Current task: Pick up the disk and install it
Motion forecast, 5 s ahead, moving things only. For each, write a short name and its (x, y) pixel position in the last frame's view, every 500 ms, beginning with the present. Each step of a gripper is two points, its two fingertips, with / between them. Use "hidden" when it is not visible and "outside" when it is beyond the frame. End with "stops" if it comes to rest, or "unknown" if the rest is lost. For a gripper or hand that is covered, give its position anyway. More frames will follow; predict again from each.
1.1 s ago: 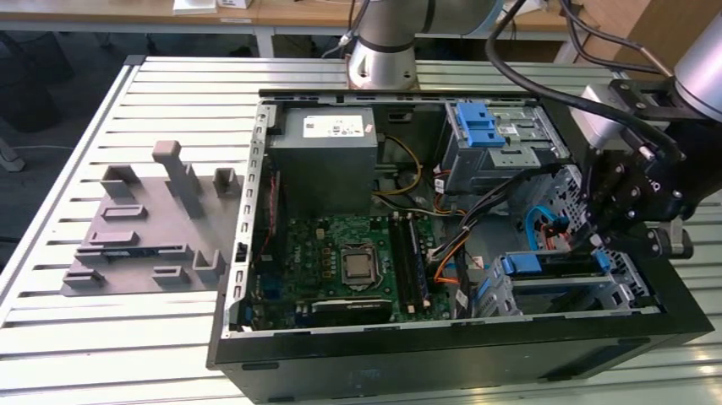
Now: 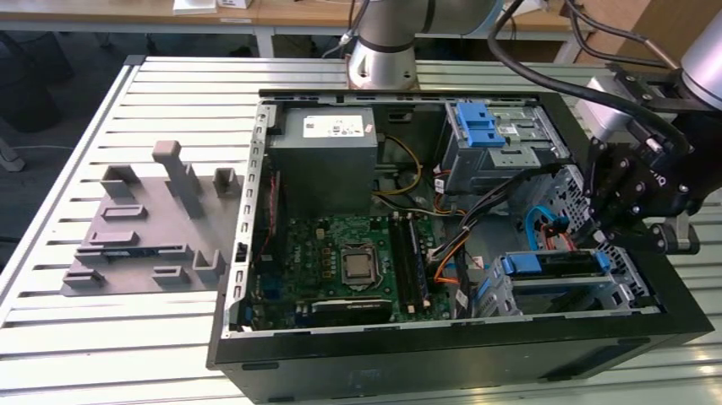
gripper: (586, 242)/(586, 243) (584, 242)/(584, 243) (586, 240)/(586, 241) (582, 239)/(582, 239) (576, 236)/(576, 237) (575, 232)/(576, 233) (574, 229)/(574, 229) (570, 224)/(570, 224) (568, 220)/(568, 220) (562, 214)/(565, 221) (557, 208)/(565, 224)

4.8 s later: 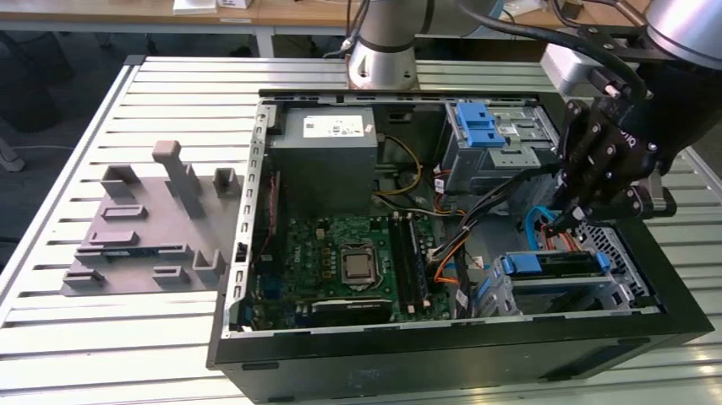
gripper: (559, 210)/(565, 222) (556, 209)/(564, 226) (553, 212)/(561, 229) (552, 214)/(560, 231) (554, 220)/(557, 225) (552, 220)/(554, 225) (552, 224)/(554, 229) (552, 227)/(554, 232) (554, 233)/(556, 238) (555, 238)/(558, 244) (556, 241)/(558, 246)

